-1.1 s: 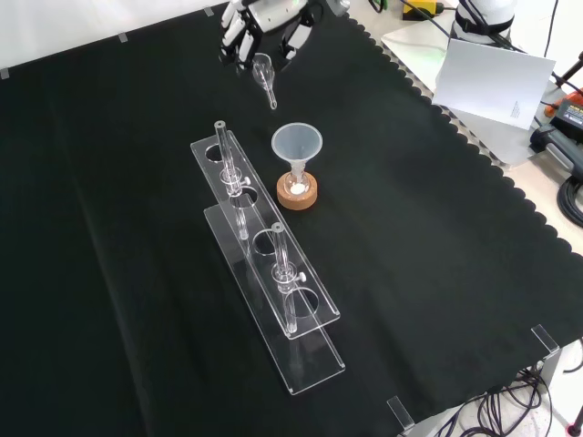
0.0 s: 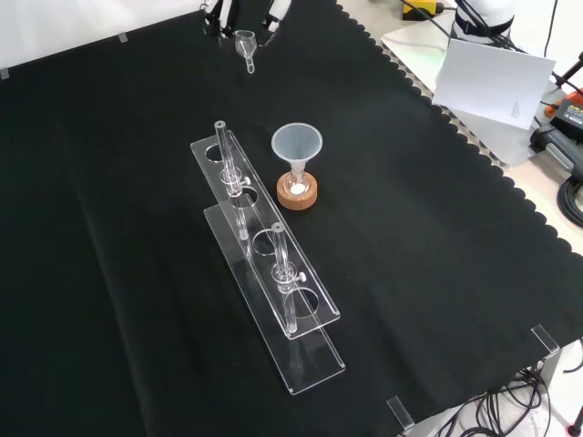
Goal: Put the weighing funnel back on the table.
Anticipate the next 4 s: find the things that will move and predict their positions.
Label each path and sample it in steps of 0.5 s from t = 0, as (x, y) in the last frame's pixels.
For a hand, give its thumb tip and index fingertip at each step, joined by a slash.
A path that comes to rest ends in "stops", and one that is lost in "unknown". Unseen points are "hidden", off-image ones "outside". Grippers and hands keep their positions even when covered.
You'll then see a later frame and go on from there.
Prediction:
clear glass weighing funnel: (247, 48) (241, 55) (234, 62) (229, 75) (226, 96) (229, 123) (227, 132) (225, 142) (223, 149)
five-fingered robot hand: (262, 44)/(227, 46) (256, 51)/(222, 54) (250, 59)/(217, 62) (245, 72)/(214, 75) (242, 91)/(212, 93) (244, 117)/(215, 118) (242, 126)/(213, 127) (239, 134)/(212, 135) (237, 140)/(210, 142)

